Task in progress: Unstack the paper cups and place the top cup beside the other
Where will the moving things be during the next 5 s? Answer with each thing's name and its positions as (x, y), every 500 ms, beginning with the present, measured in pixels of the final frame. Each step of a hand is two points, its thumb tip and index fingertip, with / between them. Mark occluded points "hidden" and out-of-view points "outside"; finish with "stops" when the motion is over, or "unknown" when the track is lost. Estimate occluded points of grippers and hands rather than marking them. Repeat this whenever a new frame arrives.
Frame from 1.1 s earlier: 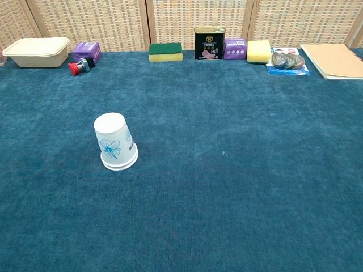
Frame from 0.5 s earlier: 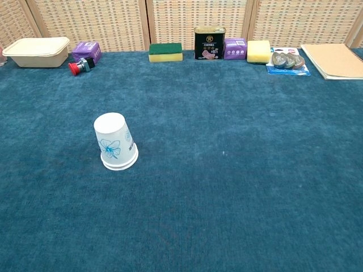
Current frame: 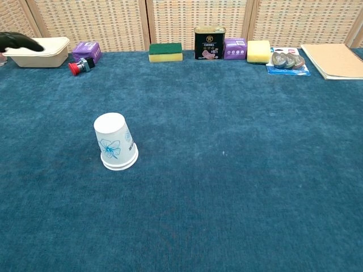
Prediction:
white paper cup with blue flower: (115, 140) (115, 140) (115, 140) (114, 141) (107, 135) (96, 126) (99, 133) (100, 126) (63, 103) (50, 123) (64, 143)
white paper cup with green leaves: (116, 144) (116, 144) (116, 144) (115, 144) (108, 139) (98, 130) (105, 145) (108, 148) stops
silver and black robot hand: (0, 115)/(44, 49) (56, 132)/(96, 79) (86, 140)/(117, 102) (99, 143)/(120, 113) (94, 136)/(111, 111) (81, 126)/(100, 99) (84, 133)/(103, 108) (85, 126)/(103, 100) (44, 102)/(65, 74) (31, 122)/(51, 96) (48, 143)/(66, 119)

